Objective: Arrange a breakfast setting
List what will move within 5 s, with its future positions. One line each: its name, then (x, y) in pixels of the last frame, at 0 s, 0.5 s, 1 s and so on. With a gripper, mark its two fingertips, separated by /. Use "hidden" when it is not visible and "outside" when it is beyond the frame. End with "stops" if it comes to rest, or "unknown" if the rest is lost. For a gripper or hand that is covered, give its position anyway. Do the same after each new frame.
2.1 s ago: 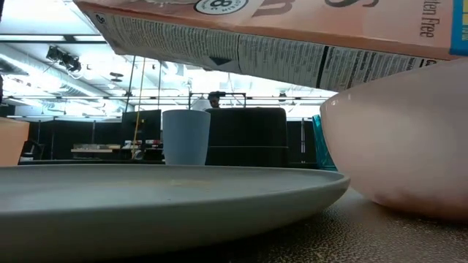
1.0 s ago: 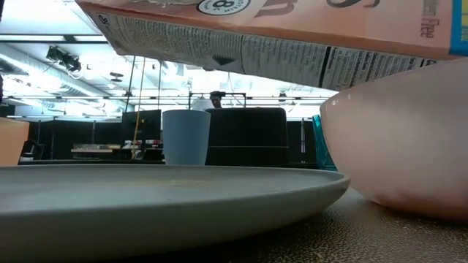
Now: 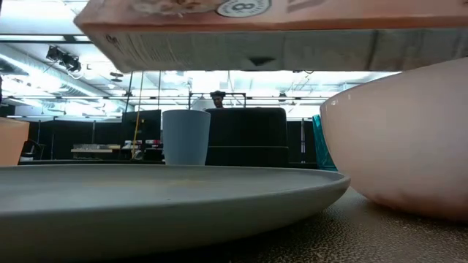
Cheerios Protein cereal box: (282, 31) (275, 38) (239, 58) (220, 61) (209, 53) (210, 30) (205, 33) (183, 31) (143, 62) (119, 90) (99, 95)
robot's left gripper: outside (166, 5)/outside (176, 0)/outside outside outside outside outside outside (123, 33)/(123, 33) (107, 80)/(107, 79) (89, 79)/(89, 79)

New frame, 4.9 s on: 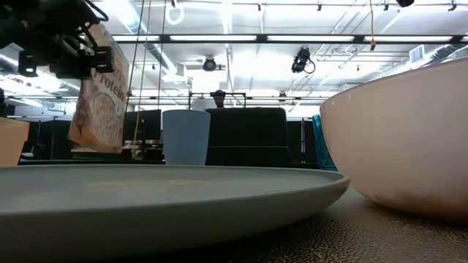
Cheerios Protein cereal box: (100, 93) (94, 104) (104, 102) (91, 108) (94, 112) (94, 110) stops
robot's left gripper: (92, 78)/(92, 78) (83, 91)/(83, 91) (94, 89)/(94, 89) (77, 94)/(77, 94) (77, 108)/(85, 108) (82, 85)/(102, 84) (86, 44)/(106, 44) outside outside outside outside
robot's right gripper: outside outside outside outside outside outside outside outside outside (266, 14)/(269, 24) (258, 58)/(262, 63)

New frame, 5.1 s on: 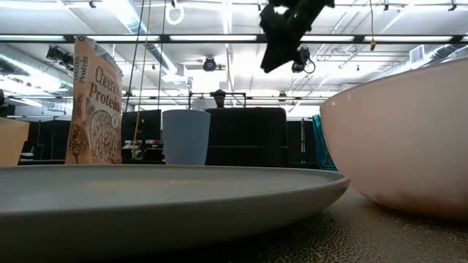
bagel half: hidden hidden hidden hidden hidden (256, 110) (252, 85) (246, 55) (241, 24) (229, 72) (217, 120)
robot's right gripper: (258, 69)/(262, 73) (252, 99)/(254, 101) (252, 108)/(253, 109) (256, 111)/(257, 111) (258, 114)/(259, 115) (259, 108)/(259, 109) (263, 67)/(264, 69) (245, 18)/(245, 23) (248, 20)/(245, 29) (249, 53)/(245, 66) (228, 78)/(224, 89)

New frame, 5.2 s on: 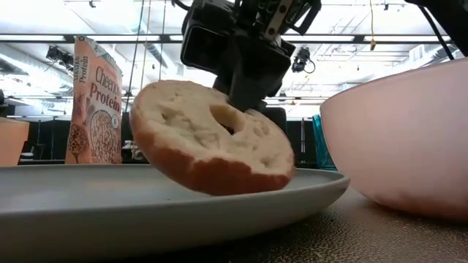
bagel half: (212, 139) (227, 162) (238, 181) stops
robot's right gripper: (229, 93)/(224, 103) (248, 101)/(238, 120) (235, 68)/(230, 86) (236, 25)/(239, 32) (244, 14)/(248, 22) (246, 14)/(250, 22) (244, 13)/(248, 21) stops

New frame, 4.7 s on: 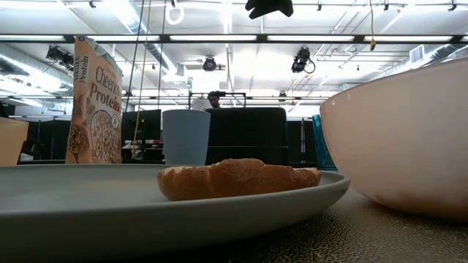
red and yellow apple: hidden hidden (58, 71) (124, 93) (94, 115) (69, 132) (64, 131) stops
robot's left gripper: outside outside (54, 23)/(52, 20) (121, 41)/(119, 39) (96, 53)/(95, 51) (72, 63)/(68, 53) (120, 23)/outside outside (182, 5)/outside (189, 31)/(191, 26) (191, 35)/(193, 29)
robot's right gripper: (244, 12)/(247, 21) (243, 11)/(246, 19) (244, 19)/(249, 27) (256, 22)/(260, 29) (265, 6)/(268, 13) (275, 1)/(277, 8) outside (307, 16)/(309, 23) (310, 61)/(314, 64) (327, 87)/(332, 87) (329, 99)/(335, 100)

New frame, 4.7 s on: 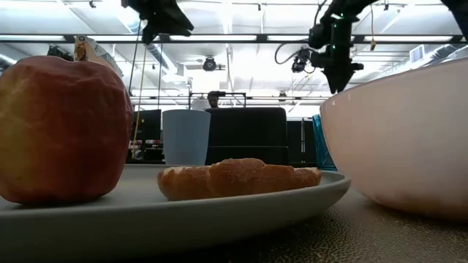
translucent teal tumbler: (333, 145) (333, 145) (333, 145) (333, 145) (333, 145) (331, 144) (327, 142) (324, 142) (319, 142) stops
robot's right gripper: (328, 95)/(334, 95) (331, 104)/(338, 104) (330, 105)/(337, 105) (329, 112)/(336, 112) (329, 112)/(333, 112) (328, 111)/(331, 111) (329, 111)/(330, 111) (328, 110)/(329, 110) (326, 94)/(326, 94) (324, 80)/(325, 81) (329, 58)/(330, 58)

